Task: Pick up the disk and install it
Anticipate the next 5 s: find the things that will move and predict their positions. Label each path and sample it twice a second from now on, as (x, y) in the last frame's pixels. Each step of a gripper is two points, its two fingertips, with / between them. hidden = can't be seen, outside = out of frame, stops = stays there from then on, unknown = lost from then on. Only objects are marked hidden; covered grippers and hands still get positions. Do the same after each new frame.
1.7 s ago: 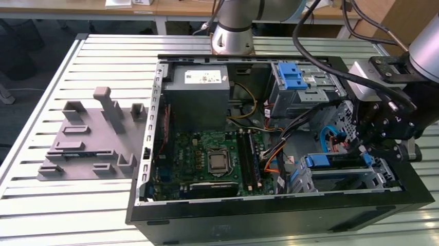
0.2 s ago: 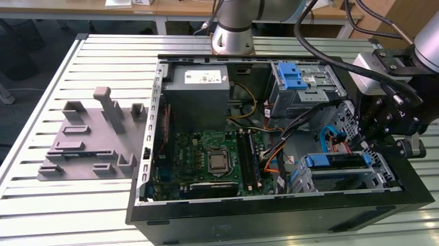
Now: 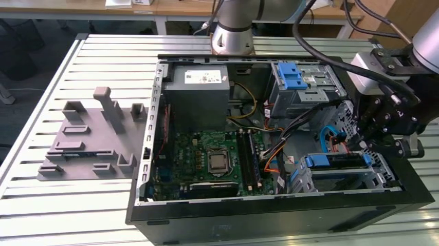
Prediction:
gripper: (355, 147)/(355, 147) (351, 147)/(351, 147) (351, 144)/(351, 144) (350, 141)/(350, 142) (347, 141)/(347, 141) (345, 137)/(345, 137) (344, 135)/(344, 136) (342, 132)/(342, 132) (340, 128)/(342, 132) (339, 127)/(342, 135) (338, 128)/(342, 136)

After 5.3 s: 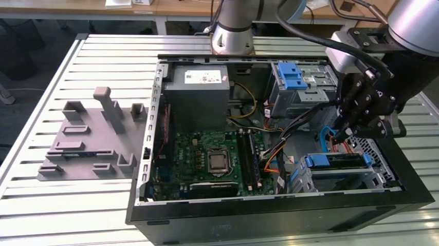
gripper: (338, 129)/(342, 137) (339, 131)/(343, 139) (338, 131)/(342, 139) (338, 132)/(342, 140) (338, 134)/(340, 139) (338, 136)/(339, 139) (338, 139)/(339, 142) (337, 141)/(339, 144) (336, 142)/(338, 145) (337, 143)/(338, 146) (338, 147)/(339, 150)

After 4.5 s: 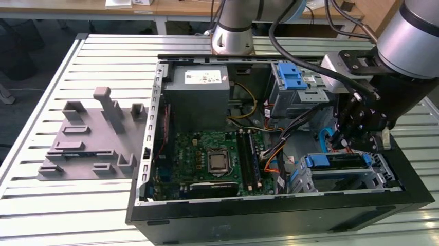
gripper: (337, 143)/(338, 146) (338, 147)/(339, 150) (338, 149)/(340, 152) (338, 150)/(340, 153) stops

